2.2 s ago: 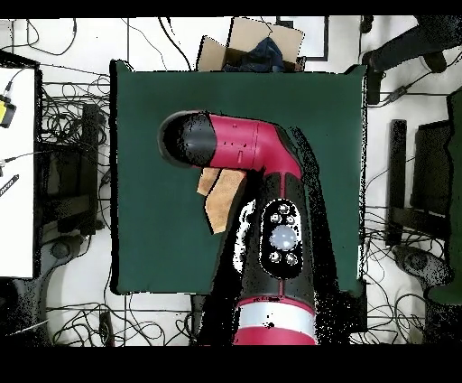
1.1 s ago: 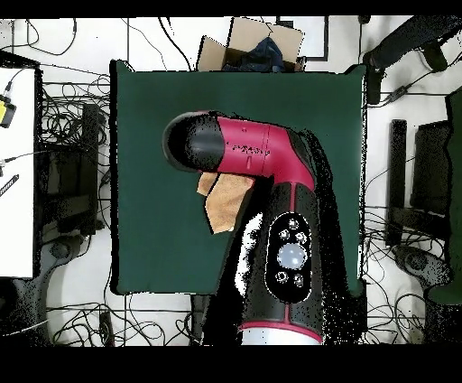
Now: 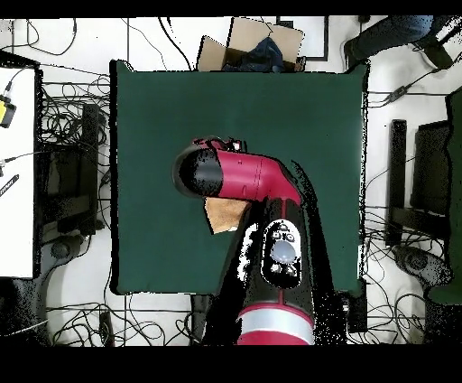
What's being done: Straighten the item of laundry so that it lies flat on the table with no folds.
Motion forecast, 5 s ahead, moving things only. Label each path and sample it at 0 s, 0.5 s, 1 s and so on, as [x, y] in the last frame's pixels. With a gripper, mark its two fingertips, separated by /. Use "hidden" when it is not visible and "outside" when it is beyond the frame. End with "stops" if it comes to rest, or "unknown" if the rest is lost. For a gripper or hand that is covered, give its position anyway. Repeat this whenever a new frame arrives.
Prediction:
tan towel: [230, 192] [230, 192] [231, 192] [232, 193] [232, 194] [232, 195] [230, 196] [225, 199] [220, 195] [223, 186] [224, 182]
gripper: [218, 143]/[233, 142] [218, 152]/[233, 151] [222, 159]/[236, 158] [230, 168]/[244, 168] [232, 174]/[246, 175] [238, 175]/[239, 175] [235, 174]/[236, 175] [215, 185]/[216, 185] [206, 180]/[207, 180] [209, 167]/[211, 167] [217, 166]/[218, 166]

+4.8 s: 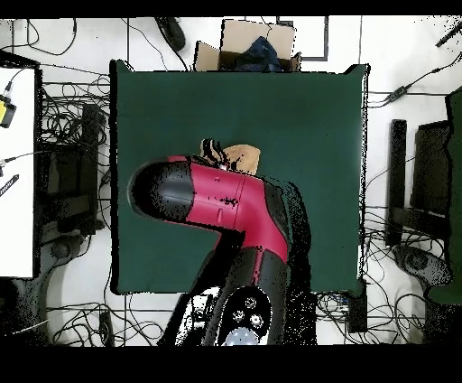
tan towel: [223, 182] [226, 182] [229, 180] [231, 174] [230, 168] [232, 165] [235, 163] [238, 163] [241, 162] stops
gripper: [215, 166]/[216, 166] [218, 167]/[219, 167] [221, 161]/[222, 161] [231, 150]/[232, 150] [235, 144]/[236, 144] [236, 148]/[237, 148] [236, 152]/[237, 152] [236, 154]/[237, 154] [229, 155]/[244, 155] [229, 152]/[244, 152] [229, 144]/[244, 144]

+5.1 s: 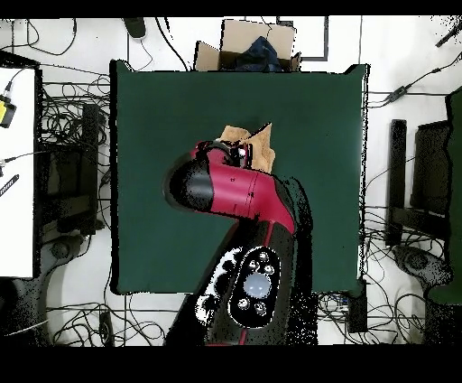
gripper: [229, 143]/[244, 144] [230, 143]/[246, 144] [231, 147]/[246, 148] [235, 148]/[250, 149] [238, 148]/[252, 149] [245, 147]/[260, 147] [248, 146]/[257, 146] [251, 147]/[251, 147] [249, 146]/[249, 146] [247, 149]/[247, 149] [263, 141]/[263, 141]

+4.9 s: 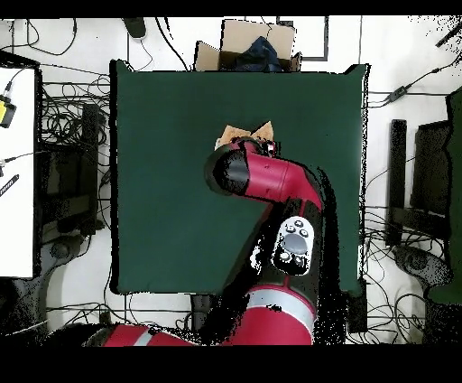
gripper: [264, 141]/[264, 141] [272, 120]/[272, 120] [264, 109]/[264, 109] [255, 111]/[255, 111] [255, 113]/[255, 113] [259, 116]/[259, 116] [260, 120]/[260, 120] [253, 120]/[265, 127] [248, 137]/[260, 144] [248, 141]/[261, 148] [252, 130]/[264, 137]

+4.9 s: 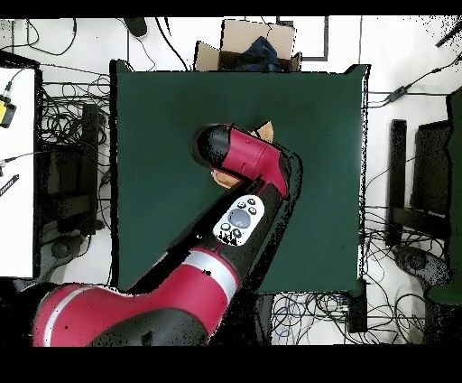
gripper: [251, 135]/[263, 143] [254, 115]/[266, 123] [251, 113]/[262, 121] [240, 126]/[252, 134] [245, 131]/[256, 138] [249, 137]/[261, 144] [251, 143]/[262, 148] [257, 147]/[257, 147] [258, 147]/[258, 147] [273, 147]/[273, 147] [295, 143]/[295, 143]

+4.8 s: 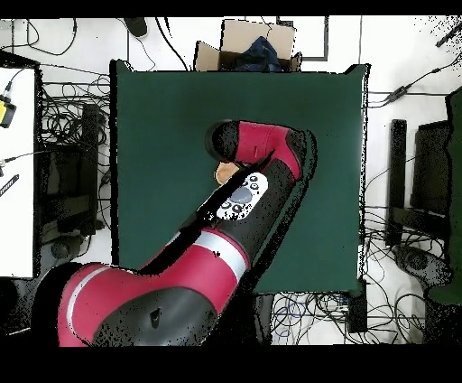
tan towel: [245, 160] [248, 158] [250, 157] [255, 155] [266, 146] [277, 133] [282, 126] [275, 127] [269, 129] [274, 125] [255, 109]
gripper: [286, 145]/[286, 145] [304, 144]/[304, 144] [309, 143]/[309, 143] [315, 141]/[315, 141] [324, 130]/[324, 130] [335, 127]/[335, 127] [326, 123]/[326, 123] [303, 119]/[303, 119] [303, 119]/[303, 119] [303, 114]/[303, 114] [271, 89]/[271, 89]

